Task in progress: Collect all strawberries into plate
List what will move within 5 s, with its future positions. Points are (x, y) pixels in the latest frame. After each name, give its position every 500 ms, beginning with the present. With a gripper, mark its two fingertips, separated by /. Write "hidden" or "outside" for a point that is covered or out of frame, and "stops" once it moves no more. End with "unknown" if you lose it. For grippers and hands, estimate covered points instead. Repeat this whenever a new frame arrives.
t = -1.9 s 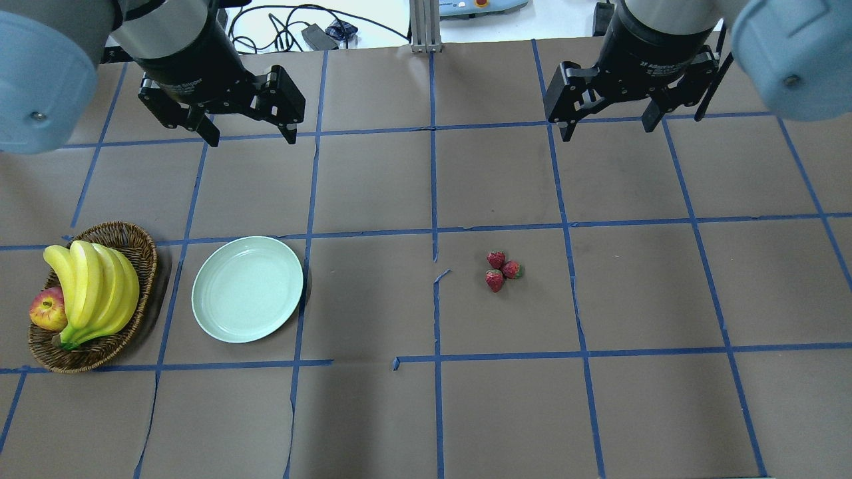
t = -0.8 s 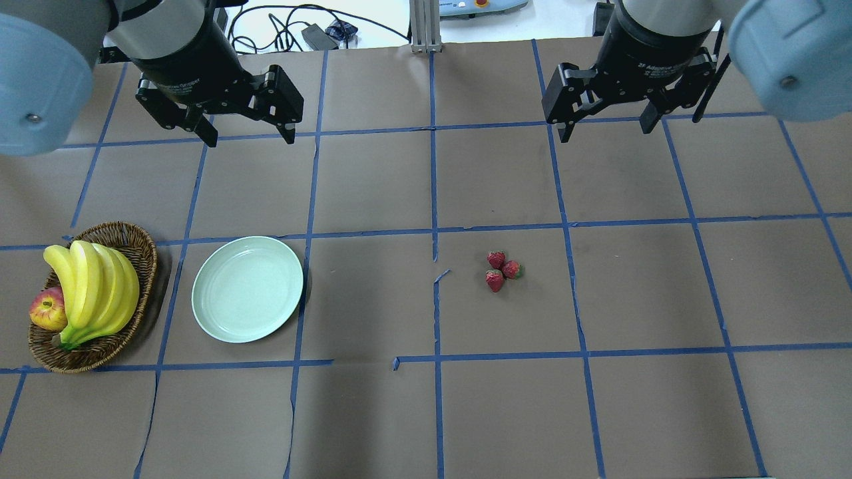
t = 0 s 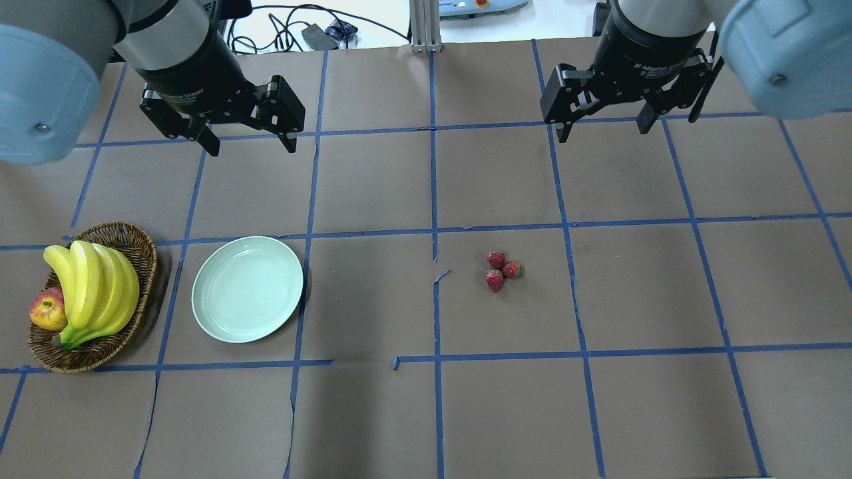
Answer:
red strawberry: (513, 269) (513, 269) (513, 269) (513, 269) (513, 269) (513, 269) (513, 269) (513, 269) (513, 269) (512, 246) (450, 258)
robot's left gripper: (220, 151)/(291, 146) (220, 152)/(291, 148) (224, 159)/(293, 156) (226, 165)/(294, 161) (226, 167)/(294, 163) stops
robot's right gripper: (563, 136)/(637, 128) (553, 153)/(622, 146) (532, 207)/(589, 203) (516, 226)/(564, 245) (519, 234)/(545, 275) (518, 240)/(526, 284) (518, 250)/(521, 293) (515, 254)/(518, 291) (513, 259)/(515, 287) (521, 242)/(523, 258) (461, 242)/(464, 258)

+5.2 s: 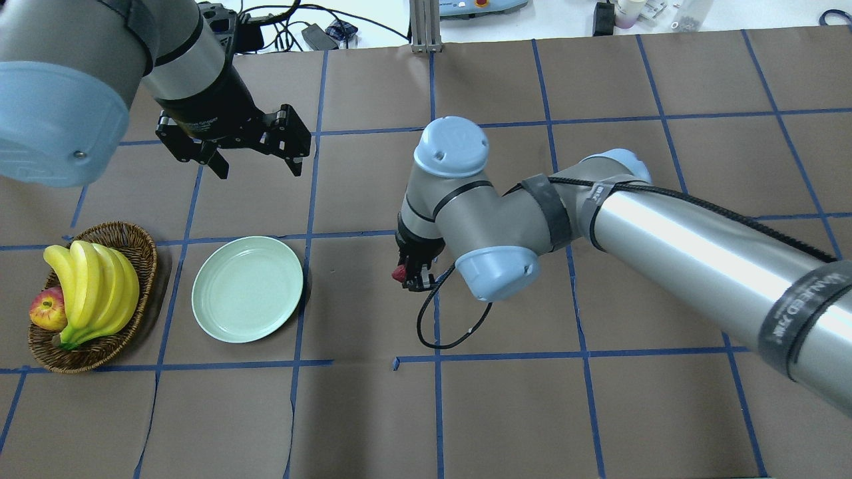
red strawberry: (402, 274) (380, 287) stops
red strawberry: hidden hidden hidden hidden (494, 281) (498, 282) (477, 272) (433, 255) (414, 258) stops
robot's right gripper: (410, 265)/(414, 282) (380, 283)/(384, 300) (403, 264)/(420, 303) (457, 253)/(492, 283) (480, 276)/(524, 293) (488, 284)/(516, 295) (477, 271)/(490, 279) (425, 252)/(436, 263) (406, 257)/(417, 269) (413, 234)/(449, 262) (480, 237)/(521, 259)

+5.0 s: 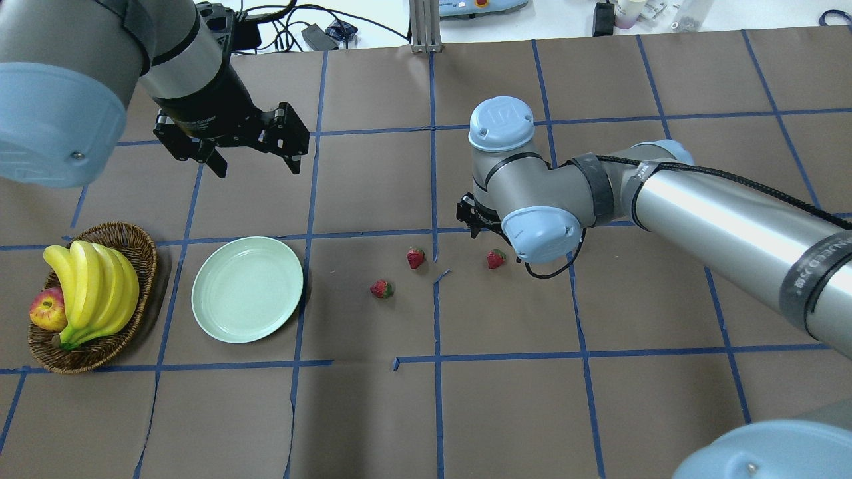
red strawberry: (495, 259) (495, 259) (495, 258) (489, 244) (413, 232) (369, 251) (358, 259) stops
robot's right gripper: (478, 235)/(519, 258) (488, 251)/(528, 273) (486, 254)/(511, 269) (483, 242)/(497, 251) (403, 225)/(416, 237) (356, 252)/(370, 262) (350, 242)/(378, 261) (385, 224)/(432, 241) (506, 215)/(559, 226) (562, 181)/(622, 191) (596, 164)/(669, 172)

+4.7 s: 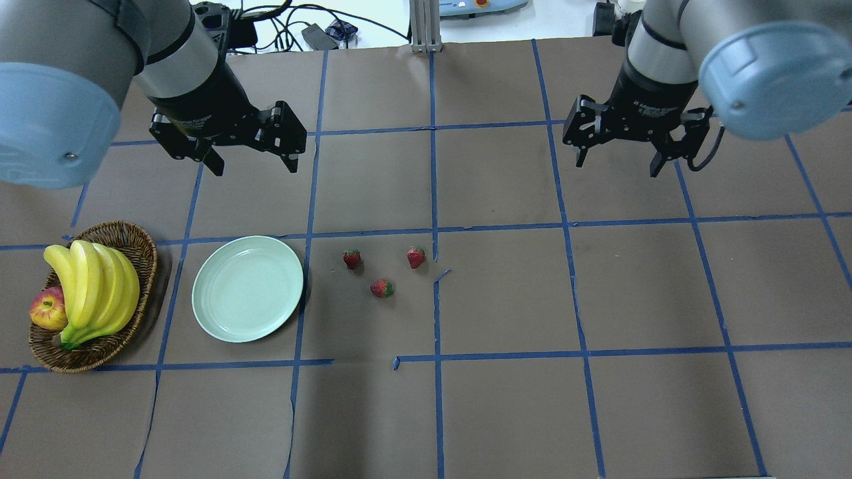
red strawberry: (353, 259) (353, 259) (353, 259) (353, 259) (353, 259) (353, 259) (353, 259) (353, 259) (352, 259) (346, 260) (314, 269)
robot's left gripper: (224, 171)/(292, 167) (225, 171)/(292, 167) (225, 171)/(293, 167) (225, 172)/(293, 168) (227, 174)/(295, 169) (252, 199)/(312, 194) (294, 242)/(343, 237) (326, 254)/(365, 250) (337, 262)/(368, 258) (345, 258)/(361, 256) (303, 254)/(319, 256)
robot's right gripper: (580, 164)/(647, 174) (601, 170)/(673, 176) (604, 154)/(674, 153) (607, 129)/(679, 127) (611, 131)/(685, 128) (599, 130)/(671, 130) (592, 127)/(664, 129) stops

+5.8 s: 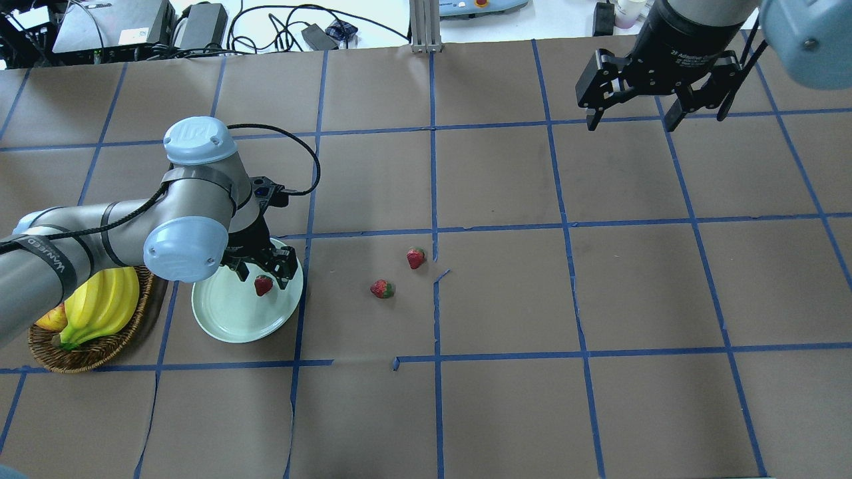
red strawberry: (382, 289) (382, 289) (382, 289) (382, 289) (381, 288) (360, 277) (324, 271) (287, 279) (261, 283) stops
red strawberry: (264, 285) (242, 284) stops
robot's left gripper: (248, 280)/(283, 286) (307, 264)/(355, 263) (354, 284)/(399, 276) (362, 289)/(399, 282) (365, 293)/(396, 287) (364, 285)/(383, 283) (297, 264)/(317, 266) (254, 282)/(273, 284) (236, 268)/(284, 272) (295, 252)/(345, 246) (363, 244)/(408, 230)
robot's right gripper: (593, 125)/(664, 126) (592, 125)/(663, 127) (591, 125)/(662, 127) (591, 124)/(662, 127) (591, 122)/(663, 125) (592, 120)/(664, 122) (591, 122)/(663, 124) (590, 116)/(661, 117) (590, 105)/(662, 107) (592, 102)/(664, 103) (592, 98)/(664, 99)

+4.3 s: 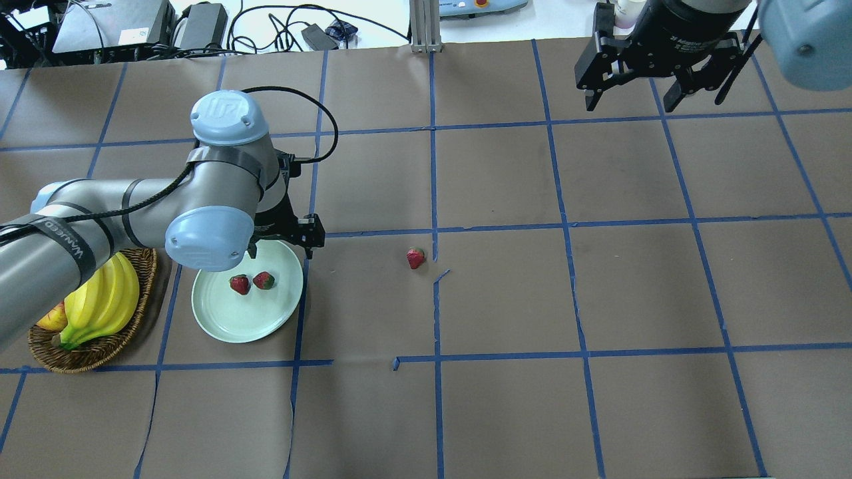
red strawberry: (415, 258) (415, 258) (415, 258) (415, 258) (369, 251) (322, 247) (279, 289) (280, 296) stops
robot's left gripper: (257, 255)/(308, 254) (336, 251)/(384, 240) (387, 241)/(430, 225) (397, 264)/(432, 254) (403, 249)/(419, 246) (314, 249)/(332, 248) (255, 282)/(291, 283) (258, 222)/(312, 219) (253, 148)/(315, 147) (213, 135)/(281, 138) (210, 150)/(279, 152)
robot's right gripper: (591, 104)/(663, 106) (591, 99)/(663, 100) (592, 98)/(664, 99) (590, 99)/(661, 100) (589, 99)/(660, 100) (589, 98)/(660, 100) (589, 98)/(661, 100) (591, 98)/(663, 99) (590, 98)/(663, 98) (576, 112)/(648, 105) (569, 129)/(641, 118)

